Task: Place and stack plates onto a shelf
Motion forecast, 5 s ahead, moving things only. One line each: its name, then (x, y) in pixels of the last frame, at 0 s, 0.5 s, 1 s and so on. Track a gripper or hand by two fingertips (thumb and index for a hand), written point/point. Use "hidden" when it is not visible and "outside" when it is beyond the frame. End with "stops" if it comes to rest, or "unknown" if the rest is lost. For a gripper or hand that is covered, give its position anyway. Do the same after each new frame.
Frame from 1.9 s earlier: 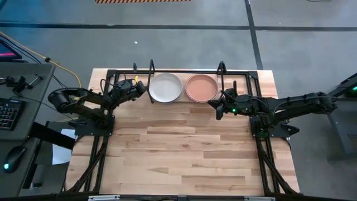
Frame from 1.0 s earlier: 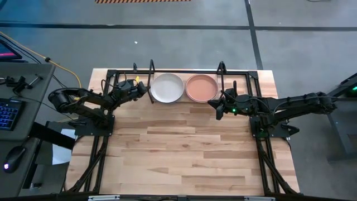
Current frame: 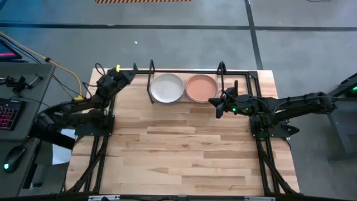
robot's left gripper: (138, 70)/(138, 70) (140, 63)/(140, 63) (141, 64)/(141, 64) (142, 65)/(142, 65) (143, 66)/(143, 66) (143, 66)/(143, 66) (154, 78)/(154, 78) (155, 92)/(155, 92) (151, 95)/(151, 95) (147, 102)/(147, 102) (135, 100)/(135, 100)

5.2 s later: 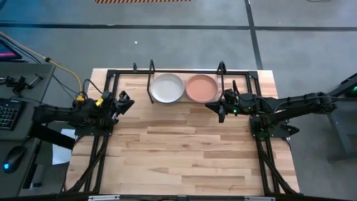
robot's left gripper: (135, 102)/(135, 102) (137, 106)/(137, 106) (139, 107)/(138, 107) (139, 107)/(139, 107) (140, 109)/(140, 109) (141, 116)/(141, 116) stops
robot's right gripper: (205, 105)/(205, 105) (212, 107)/(212, 107) (218, 115)/(218, 115) (226, 116)/(226, 116) stops

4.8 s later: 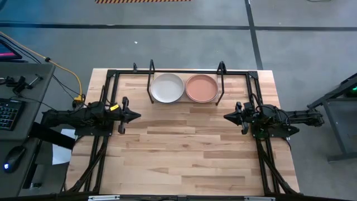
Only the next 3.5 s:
human hand: outside outside outside outside outside (0, 166)/(10, 157) (1, 162)/(13, 148) (1, 164)/(13, 151)

